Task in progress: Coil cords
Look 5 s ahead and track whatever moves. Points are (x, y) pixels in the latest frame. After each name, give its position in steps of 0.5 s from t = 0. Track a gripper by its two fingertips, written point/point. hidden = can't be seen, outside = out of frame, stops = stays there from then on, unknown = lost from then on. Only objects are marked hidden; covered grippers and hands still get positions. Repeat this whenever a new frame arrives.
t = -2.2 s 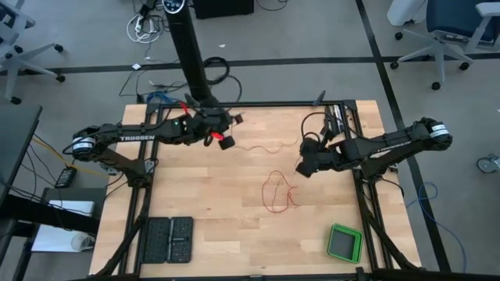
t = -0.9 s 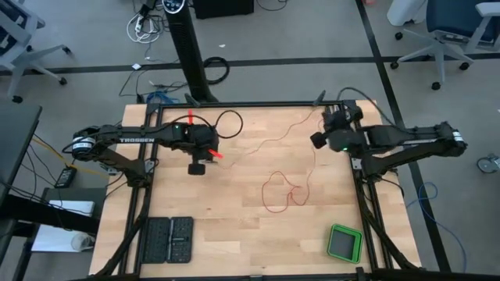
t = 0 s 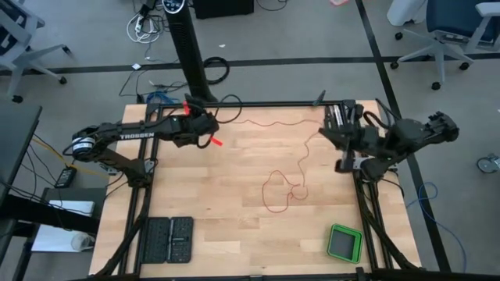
black wire spool: hidden hidden (234, 87) (252, 87) (256, 119) (253, 129) (244, 128) (237, 127) hidden hidden (221, 99)
thin red wire: (284, 159) (286, 165) (284, 173) (280, 176) (278, 172) (283, 166) (287, 163) (290, 159) (289, 155) (284, 158) (280, 164)
robot's left gripper: (196, 112)/(196, 112) (201, 97)/(201, 97) (228, 89)/(228, 89) (246, 90)/(246, 90) (250, 117)/(250, 117) (247, 127)/(247, 127) (244, 137)/(244, 137) (226, 122)/(226, 122) (203, 106)/(203, 106) (193, 97)/(193, 97) (202, 97)/(202, 97)
robot's right gripper: (320, 130)/(320, 130) (337, 178)/(337, 178) (328, 203)/(328, 203) (312, 204)/(312, 204) (304, 158)/(304, 158) (315, 125)/(315, 125) (327, 107)/(327, 107) (339, 99)/(339, 99) (341, 99)/(342, 99) (319, 119)/(319, 119) (309, 159)/(309, 159)

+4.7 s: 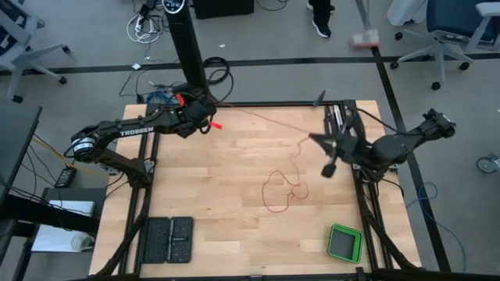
black wire spool: hidden (221, 99) (242, 79) (253, 92) (255, 120) (237, 128) (248, 129) (252, 131) (247, 138) (230, 123) (235, 98)
thin red wire: (281, 161) (279, 165) (278, 166) (278, 168) (288, 162) (292, 158) (292, 159) (293, 159) (295, 158) (290, 158) (280, 165)
robot's left gripper: (193, 95)/(193, 95) (218, 100)/(218, 100) (236, 82)/(236, 82) (248, 93)/(248, 94) (249, 118)/(249, 118) (232, 125)/(232, 125) (245, 122)/(245, 122) (247, 125)/(247, 125) (244, 135)/(244, 135) (221, 121)/(221, 121) (228, 98)/(228, 98)
robot's right gripper: (310, 135)/(310, 135) (310, 168)/(310, 168) (311, 179)/(311, 179) (305, 156)/(305, 156) (321, 124)/(321, 124) (337, 107)/(337, 106) (329, 112)/(329, 112) (327, 111)/(328, 111) (336, 104)/(336, 104) (329, 106)/(329, 106) (298, 146)/(298, 145)

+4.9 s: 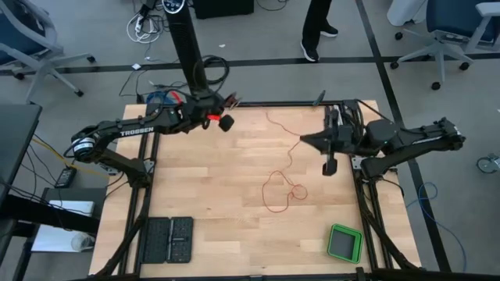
black wire spool: (233, 101) (245, 85) (251, 92) (256, 99) (253, 97) (251, 119) (245, 132) (229, 119) (229, 114) (233, 112) (240, 113)
thin red wire: (281, 165) (277, 169) (272, 169) (271, 169) (278, 167) (284, 164) (286, 161) (283, 157) (279, 159) (275, 162) (276, 164)
robot's left gripper: (226, 101)/(226, 101) (238, 88)/(238, 88) (245, 87)/(245, 87) (251, 99)/(251, 100) (248, 93)/(248, 94) (246, 116)/(247, 117) (241, 134)/(241, 134) (221, 114)/(222, 115) (217, 110)/(217, 110) (229, 110)/(229, 110) (238, 106)/(238, 106)
robot's right gripper: (300, 138)/(301, 138) (282, 164)/(282, 164) (269, 179)/(269, 179) (267, 165)/(267, 165) (285, 145)/(285, 145) (306, 124)/(306, 124) (320, 114)/(320, 114) (308, 116)/(308, 116) (290, 135)/(290, 135) (271, 147)/(271, 147) (257, 164)/(257, 164)

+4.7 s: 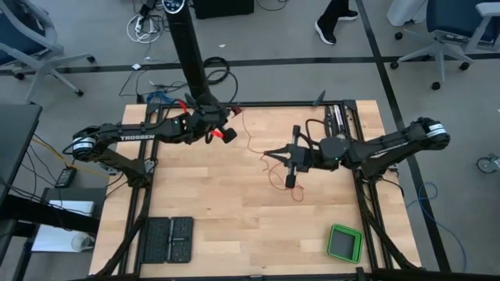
black wire spool: (235, 111) (243, 114) (251, 117) (255, 119) (248, 126) (239, 121) (249, 120) (259, 119) (259, 123) (269, 105) (273, 103)
thin red wire: (273, 163) (277, 164) (281, 166) (285, 165) (286, 161) (284, 157) (284, 157) (284, 158) (282, 157) (281, 160) (285, 160)
robot's left gripper: (230, 110)/(230, 110) (248, 107)/(248, 107) (256, 122)/(256, 122) (254, 119)/(254, 119) (240, 124)/(240, 124) (228, 120)/(228, 120) (236, 114)/(236, 114) (253, 116)/(253, 116) (252, 121)/(252, 121) (262, 106)/(262, 106) (268, 105)/(268, 105)
robot's right gripper: (265, 153)/(265, 153) (258, 166)/(258, 166) (271, 152)/(271, 152) (299, 137)/(299, 137) (314, 116)/(314, 116) (295, 109)/(295, 109) (277, 111)/(277, 111) (280, 107)/(280, 107) (279, 106)/(279, 106) (275, 119)/(275, 119) (280, 123)/(280, 123)

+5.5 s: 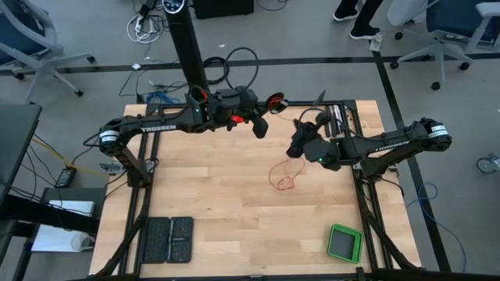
black wire spool: (277, 103) (267, 118) (260, 119) (266, 110) (275, 107) (276, 112) (275, 114) (275, 114) (276, 111) stops
robot's left gripper: (272, 106)/(272, 106) (258, 119)/(258, 120) (251, 119)/(251, 119) (260, 110)/(260, 110) (270, 109)/(270, 110) (270, 112)/(270, 112) (267, 115)/(267, 115) (269, 114)/(269, 114) (270, 112)/(270, 112) stops
robot's right gripper: (295, 120)/(295, 120) (306, 114)/(306, 114) (288, 107)/(288, 107) (273, 117)/(273, 117) (269, 120)/(269, 120) (277, 122)/(278, 121) (282, 146)/(284, 139) (285, 158)/(287, 152) (286, 179)/(288, 174) (283, 153)/(286, 147) (278, 148)/(281, 142)

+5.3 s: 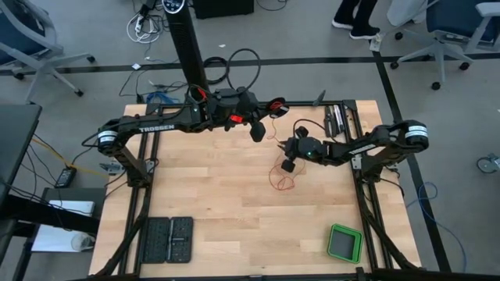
black wire spool: (277, 108) (266, 121) (256, 129) (248, 126) (254, 114) (264, 98) (277, 91) (283, 97) (286, 102) stops
thin red wire: (284, 162) (285, 159) (286, 152) (284, 147) (280, 147) (280, 150) (282, 151) (286, 152) stops
robot's left gripper: (272, 110)/(272, 110) (260, 123)/(260, 124) (248, 127)/(248, 128) (239, 126)/(239, 126) (248, 118)/(248, 118) (254, 100)/(254, 100) (275, 94)/(276, 94) (284, 104)/(284, 104) (285, 103)/(285, 103) (287, 108)/(287, 108) (283, 110)/(283, 110)
robot's right gripper: (278, 146)/(279, 143) (292, 131)/(292, 131) (303, 110)/(303, 110) (299, 104)/(299, 104) (277, 119)/(277, 119) (274, 144)/(274, 144) (275, 156)/(275, 156) (292, 149)/(292, 149) (284, 145)/(284, 145) (294, 128)/(294, 128) (283, 131)/(283, 131)

